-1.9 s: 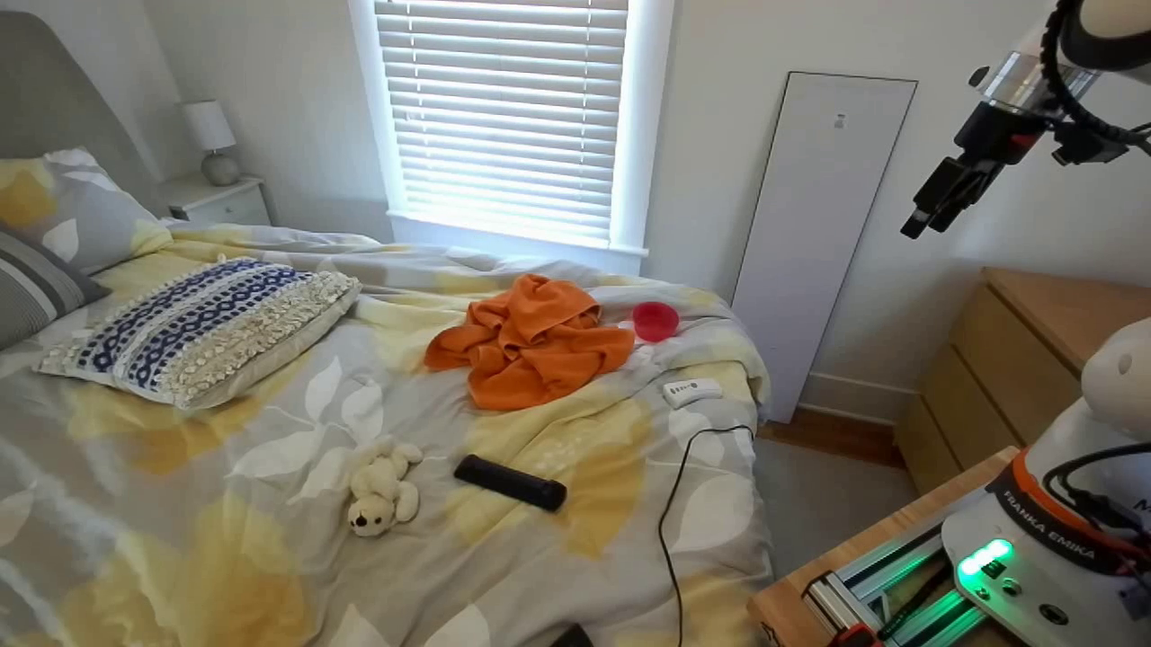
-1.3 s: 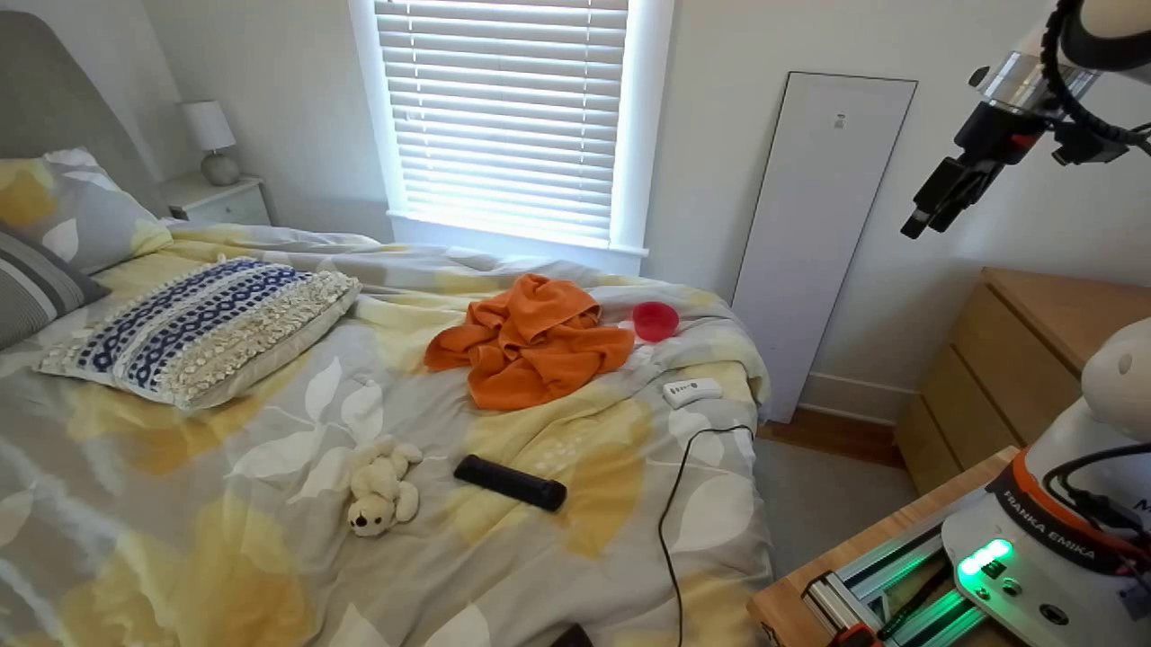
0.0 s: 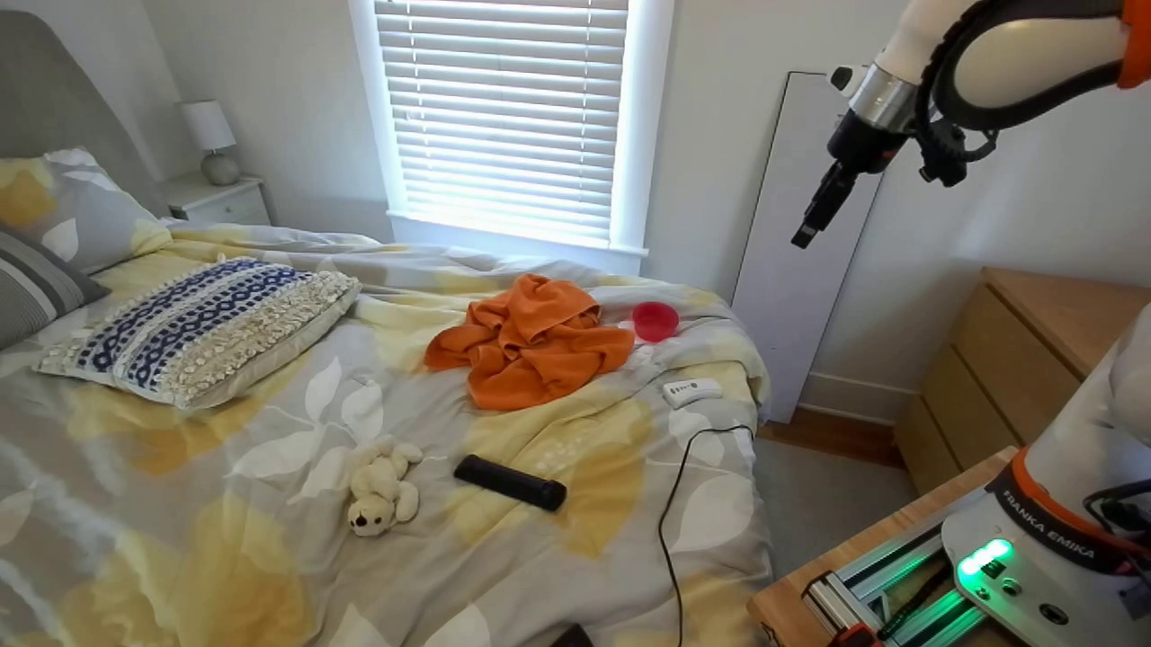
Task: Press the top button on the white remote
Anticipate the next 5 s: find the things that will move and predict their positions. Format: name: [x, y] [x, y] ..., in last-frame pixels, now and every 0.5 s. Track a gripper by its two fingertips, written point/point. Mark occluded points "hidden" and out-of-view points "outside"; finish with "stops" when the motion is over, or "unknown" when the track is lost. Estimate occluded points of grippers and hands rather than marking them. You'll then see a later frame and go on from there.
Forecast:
gripper: [811, 217]/[799, 244] [758, 252]/[749, 283] [727, 296]/[715, 326] [718, 301]/[706, 331] [700, 311]/[691, 341] [685, 347]/[679, 363] [676, 368]/[675, 368] [674, 382]/[674, 382] stops

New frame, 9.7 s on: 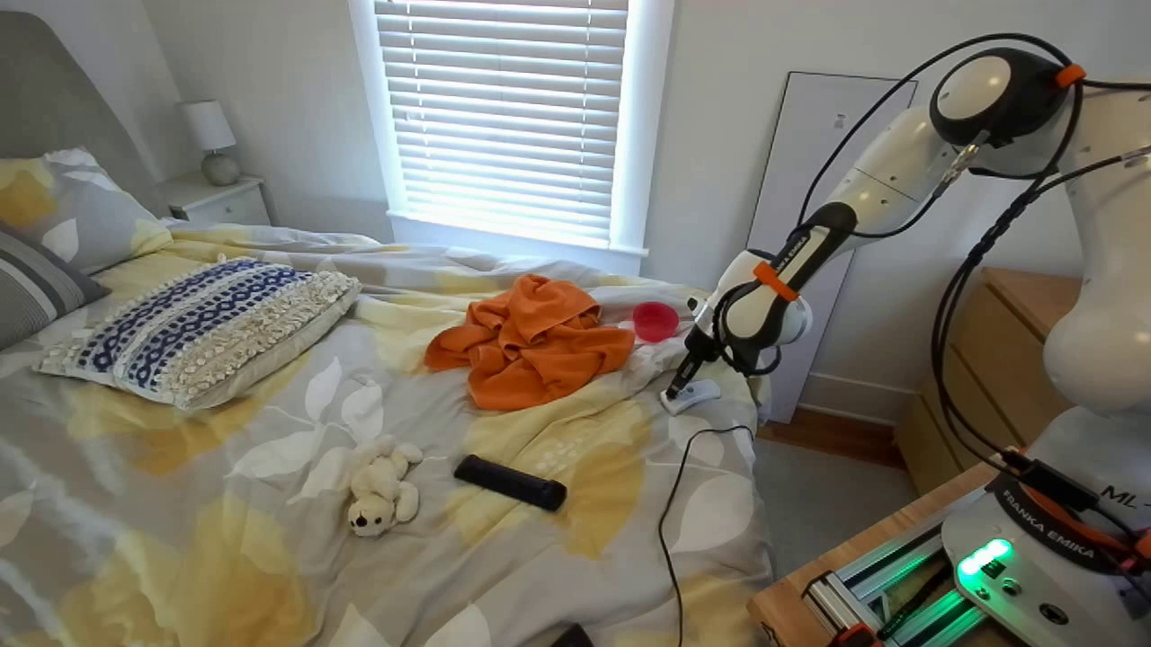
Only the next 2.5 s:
gripper: [670, 395]/[670, 395] [667, 391]/[667, 391] [664, 375]/[664, 375] [680, 369]/[679, 374] [696, 343]/[692, 364] [700, 336]/[690, 358]

